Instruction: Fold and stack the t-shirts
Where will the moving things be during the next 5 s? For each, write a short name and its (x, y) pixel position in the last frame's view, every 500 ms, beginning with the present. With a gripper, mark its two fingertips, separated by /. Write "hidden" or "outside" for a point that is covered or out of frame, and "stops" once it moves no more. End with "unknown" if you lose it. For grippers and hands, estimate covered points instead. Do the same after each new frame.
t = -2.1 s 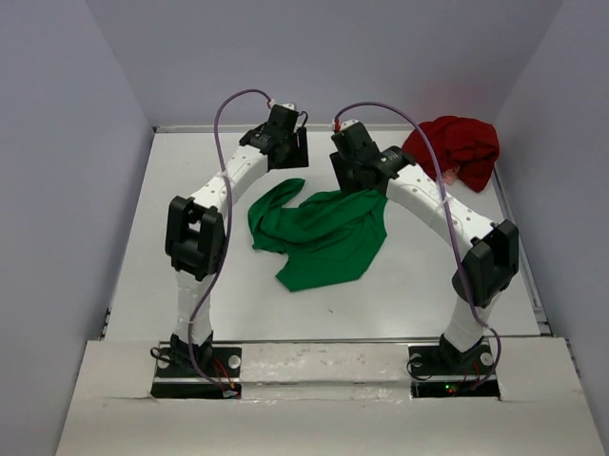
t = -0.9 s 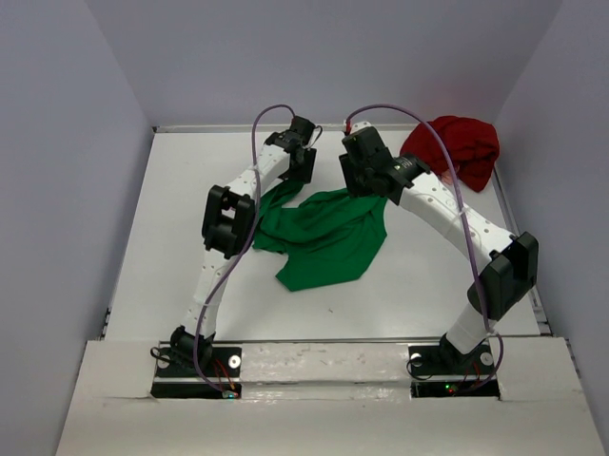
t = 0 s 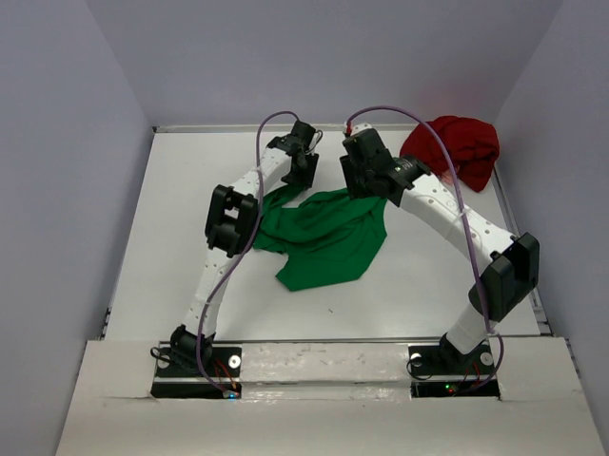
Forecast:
green t-shirt: (326, 226) (326, 226) (325, 225) (312, 218) (264, 204) (147, 204) (203, 230) (278, 243) stops
robot's left gripper: (295, 185)/(308, 187) (293, 185)/(293, 185) (283, 164)/(283, 164) (250, 150)/(250, 150) (156, 105)/(156, 105) (59, 74)/(59, 74) (339, 126)/(339, 126) (335, 138)/(368, 148) (248, 139)/(285, 136) (184, 160)/(214, 143) (181, 168)/(210, 150)
robot's right gripper: (354, 188)/(367, 184) (350, 217)/(359, 214) (343, 252)/(362, 248) (348, 253)/(367, 250) (369, 227)/(369, 227) (402, 150)/(402, 150) (403, 164)/(403, 164) (412, 149)/(412, 149) (367, 178)/(384, 176) (330, 243)/(337, 239) (302, 276)/(316, 268)

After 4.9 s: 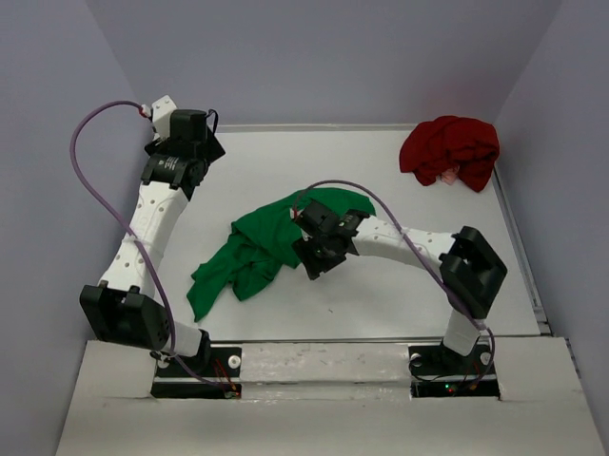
green t-shirt: (280, 242) (280, 242) (280, 242) (280, 242) (280, 242) (292, 235) (321, 221) (335, 215) (342, 213) stops
robot's left gripper: (180, 166)/(208, 148) (183, 167)/(212, 150) (184, 165)/(213, 148) (180, 162)/(209, 145) (178, 161)/(208, 144) (185, 173)/(214, 159) (198, 174)/(224, 165) (245, 198)/(272, 196) (269, 209)/(294, 209) (286, 223)/(308, 225) (283, 227)/(304, 228)
robot's right gripper: (310, 277)/(324, 268) (283, 259)/(294, 252) (285, 267)/(294, 261) (281, 266)/(289, 261) (289, 257)/(289, 257) (360, 190)/(360, 190) (399, 159)/(399, 159) (410, 154)/(410, 154) (424, 154)/(424, 154) stops

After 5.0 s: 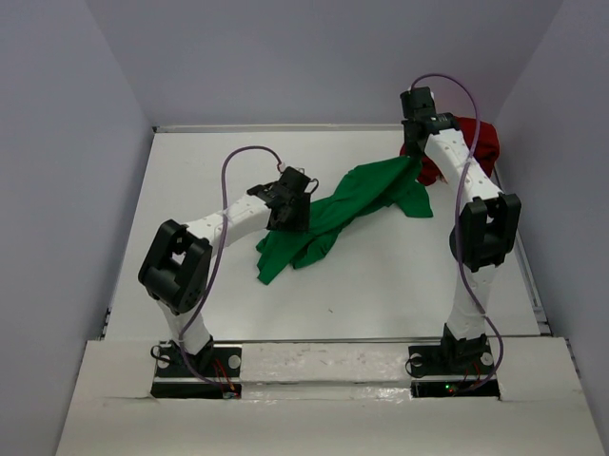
green t-shirt: (344, 212) (344, 212) (344, 212) (336, 203) (326, 188) (339, 195) (343, 202) stops
robot's left gripper: (283, 227)/(304, 228) (284, 231)/(299, 231) (292, 234)/(292, 234) (269, 174)/(269, 174) (244, 144)/(244, 144) (268, 198)/(268, 198) (301, 253)/(303, 253) (286, 250)/(314, 249) (309, 254)/(331, 257) (284, 258)/(305, 258) (270, 264)/(291, 262)
robot's right gripper: (422, 154)/(422, 154) (423, 155)/(423, 155) (423, 155)/(423, 155) (424, 154)/(424, 154) (433, 126)/(433, 126) (438, 125)/(438, 125) (436, 129)/(436, 129) (433, 131)/(433, 131) stops

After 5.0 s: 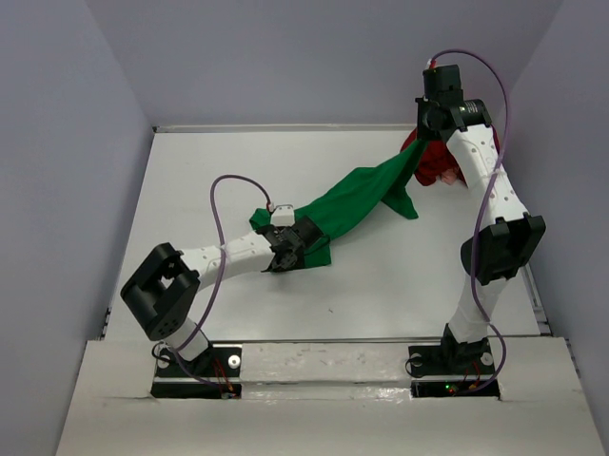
green t-shirt: (343, 204) (343, 204) (343, 204) (343, 204) (343, 204) (343, 204) (342, 205) (342, 201) (344, 192) (328, 181) (329, 201)
robot's left gripper: (270, 264)/(291, 262) (287, 254)/(307, 254) (312, 263)/(331, 265) (323, 257)/(342, 261) (326, 261)/(340, 264) (325, 260)/(334, 261) (328, 258)/(328, 258) (313, 211)/(313, 211) (255, 163)/(255, 163) (163, 144)/(163, 144) (197, 113)/(197, 113)
robot's right gripper: (430, 134)/(430, 134) (430, 134)/(430, 134) (429, 134)/(429, 134) (429, 134)/(429, 134) (428, 135)/(428, 135) (427, 135)/(427, 135) (426, 136)/(426, 136) (429, 136)/(429, 136) (456, 109)/(456, 109) (517, 90)/(517, 90) (469, 88)/(469, 88)

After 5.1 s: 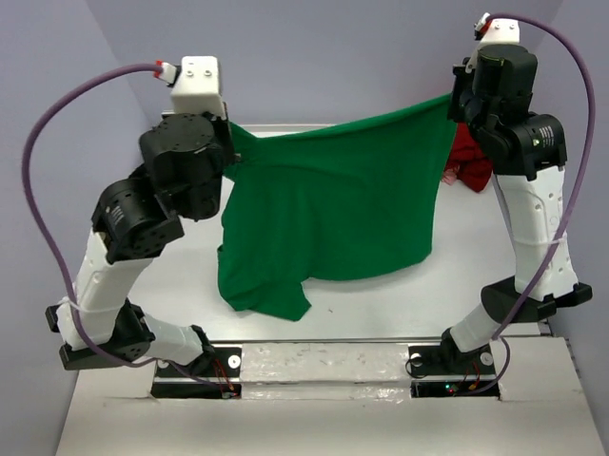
green t-shirt: (330, 206) (370, 199) (392, 199) (384, 203) (384, 204) (384, 204) (384, 204) (384, 204) (383, 205) (349, 201) (341, 193)
robot's left gripper: (214, 117)/(214, 117) (305, 180)/(305, 180) (342, 238)/(342, 238) (321, 225)/(347, 235) (298, 237)/(318, 240) (316, 241)/(335, 243) (303, 249)/(322, 249) (309, 247)/(316, 247) (309, 247)/(309, 247) (258, 140)/(258, 140) (169, 146)/(169, 146)
robot's right gripper: (464, 92)/(464, 92) (468, 94)/(468, 94) (451, 101)/(451, 101) (448, 104)/(448, 104) (446, 107)/(446, 107) (444, 107)/(444, 107) (442, 108)/(442, 108) (441, 108)/(441, 108) (440, 111)/(440, 111) (464, 112)/(464, 112) (539, 107)/(539, 107)

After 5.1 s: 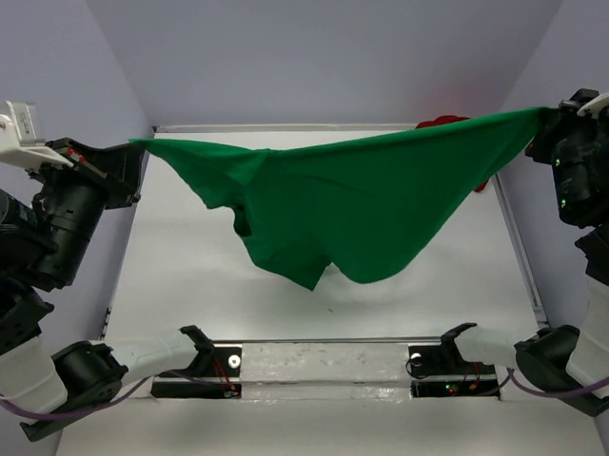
green t-shirt: (343, 190) (320, 191) (302, 163) (281, 155) (270, 219) (298, 226) (315, 212) (319, 207) (321, 209) (321, 210) (323, 176)
robot's left gripper: (149, 139)/(149, 139) (222, 79)/(222, 79) (197, 60)/(197, 60) (114, 102)/(114, 102) (114, 110)/(114, 110) (219, 120)/(219, 120) (230, 129)/(230, 129) (250, 129)/(250, 129) (255, 142)/(255, 142) (253, 147)/(253, 147) (236, 95)/(236, 95)
robot's right gripper: (545, 104)/(545, 104) (425, 81)/(425, 81) (430, 70)/(430, 70) (463, 93)/(463, 93) (448, 123)/(448, 123) (397, 138)/(397, 138) (394, 137)/(394, 137) (393, 136)/(393, 136) (411, 140)/(411, 140) (408, 142)/(408, 142) (439, 108)/(439, 108)

